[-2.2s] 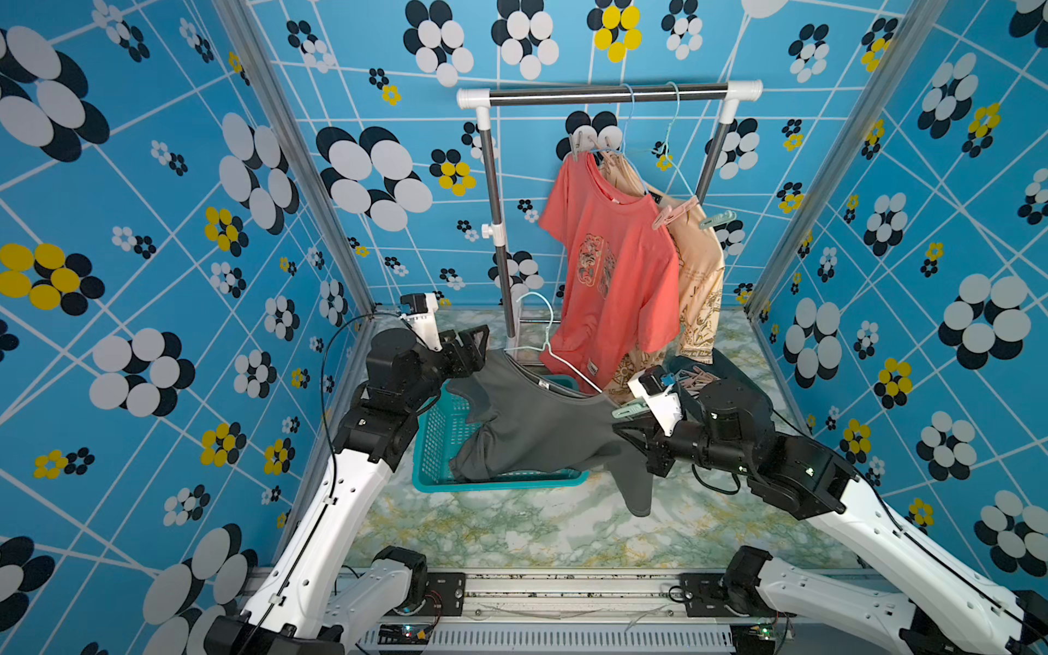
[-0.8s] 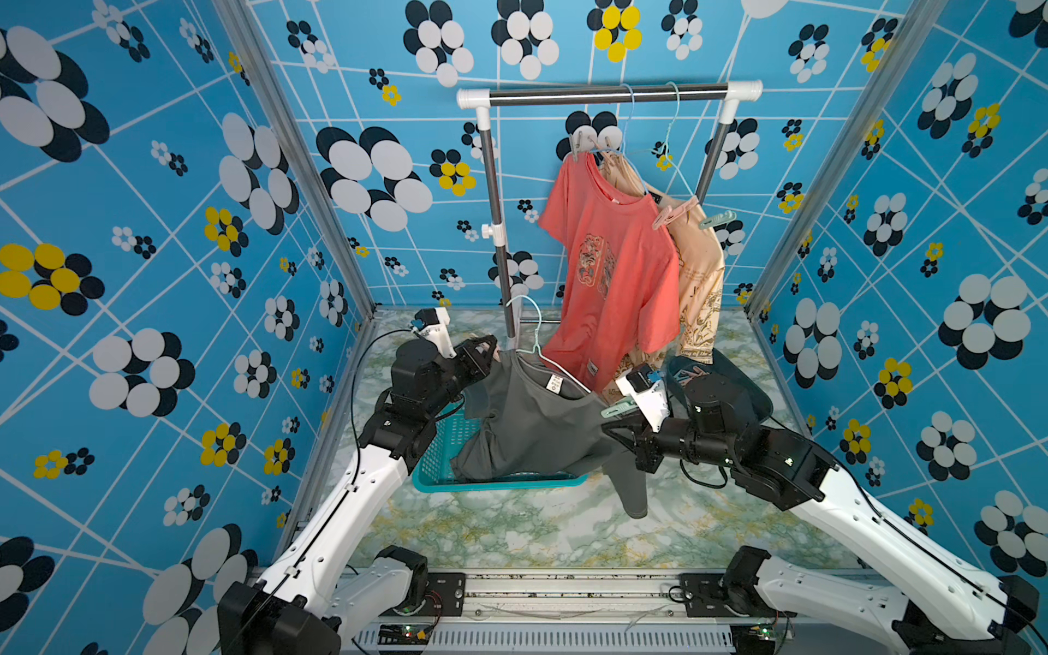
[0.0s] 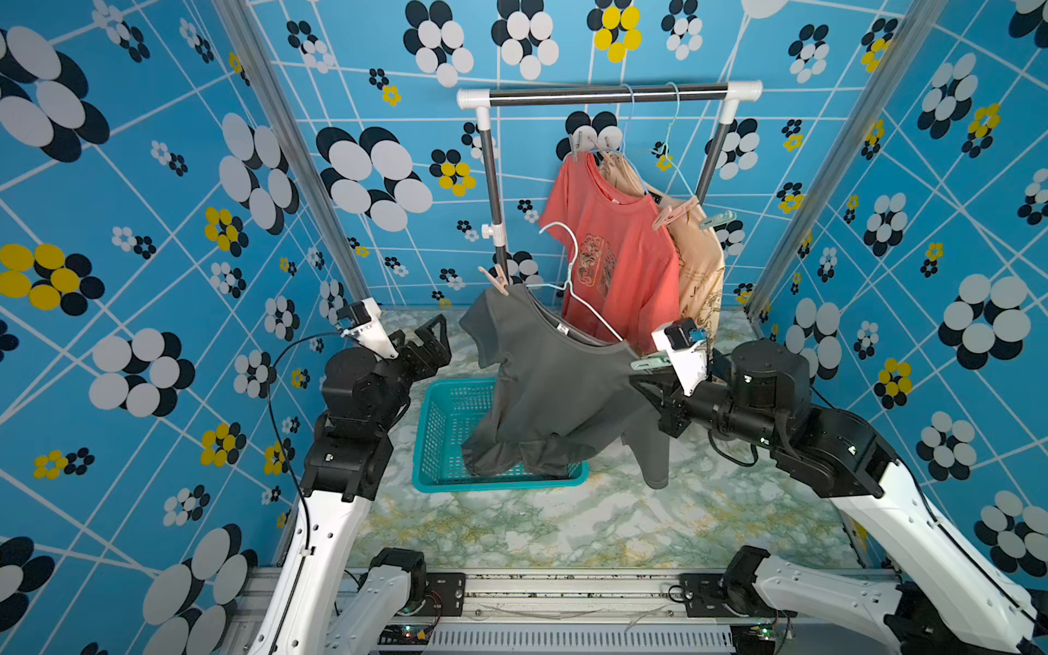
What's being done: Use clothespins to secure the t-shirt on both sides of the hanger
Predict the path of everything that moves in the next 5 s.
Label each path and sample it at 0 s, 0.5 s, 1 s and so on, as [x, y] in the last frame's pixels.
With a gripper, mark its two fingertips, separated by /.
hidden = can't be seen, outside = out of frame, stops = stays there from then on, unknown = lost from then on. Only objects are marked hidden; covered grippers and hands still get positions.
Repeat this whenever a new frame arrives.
dark gray t-shirt: [558, 390] [578, 331] [577, 297] [567, 289] [558, 291] [553, 293] [553, 295] stops
white wire hanger: [568, 301] [602, 211] [602, 167] [585, 159] [570, 161] stops
peach clothespin: [496, 280] [537, 193] [544, 148] [540, 139] [530, 140] [522, 143] [527, 149] stops
mint green clothespin: [650, 362] [671, 288] [657, 240] [627, 218] [605, 223] [602, 229] [612, 229] stops
robot's left gripper: [404, 332]/[443, 318] [410, 369]/[449, 361] [426, 394]/[463, 392] [432, 396]/[472, 398] [433, 395]/[472, 397] [432, 395]/[472, 396] [429, 396]/[469, 397] [441, 399]/[484, 403] [486, 382]/[526, 393] [520, 371]/[556, 382] [533, 372]/[552, 375]
robot's right gripper: [631, 379]/[631, 378] [656, 302]/[657, 301] [642, 252]/[642, 251] [623, 236]/[623, 236] [587, 248]/[587, 248] [573, 264]/[593, 262] [594, 301]/[617, 295] [617, 365]/[639, 356] [634, 409]/[654, 400] [643, 422]/[663, 413] [644, 430]/[665, 421]

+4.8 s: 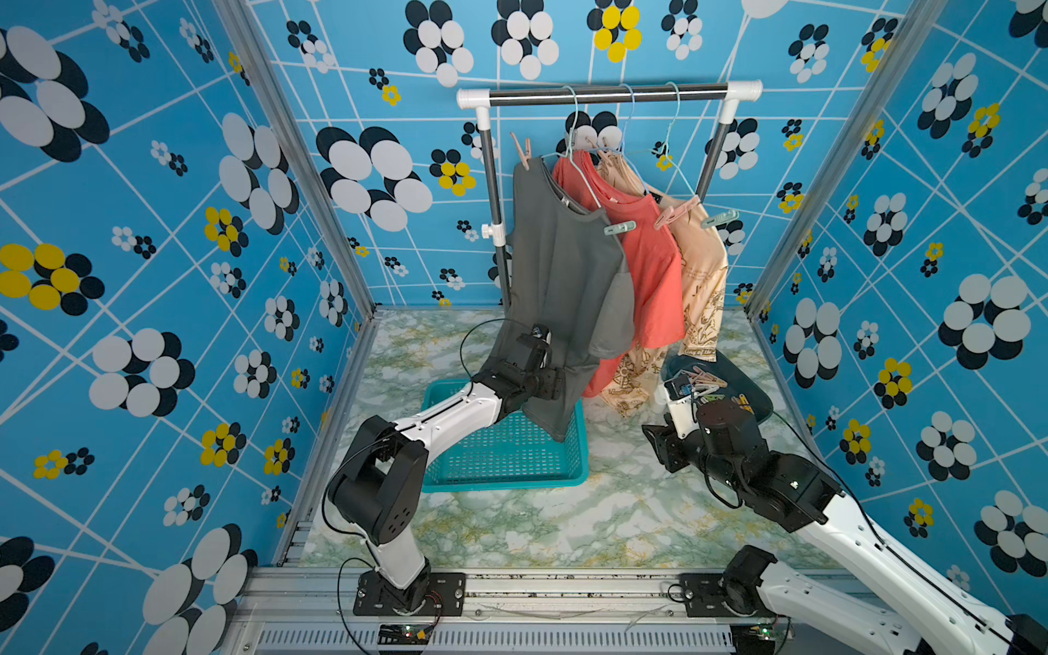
dark gray t-shirt: [562, 295] [564, 293] [569, 285] [571, 271] [570, 254] [570, 257] [568, 264] stops
robot's left gripper: [530, 369]/[560, 376] [544, 372]/[545, 372] [543, 369]/[544, 369] [547, 309]/[548, 310] [560, 266]/[562, 266] [570, 296]/[571, 297] [515, 326]/[552, 327] [481, 329]/[524, 330] [417, 362]/[464, 355] [402, 389]/[450, 384] [403, 403]/[449, 398]
robot's right gripper: [644, 428]/[664, 418] [644, 428]/[664, 419] [644, 428]/[664, 418] [644, 428]/[664, 419] [646, 428]/[666, 419] [650, 429]/[671, 420] [650, 431]/[672, 422] [654, 428]/[677, 419] [659, 412]/[707, 402] [670, 393]/[720, 389] [674, 402]/[720, 401]

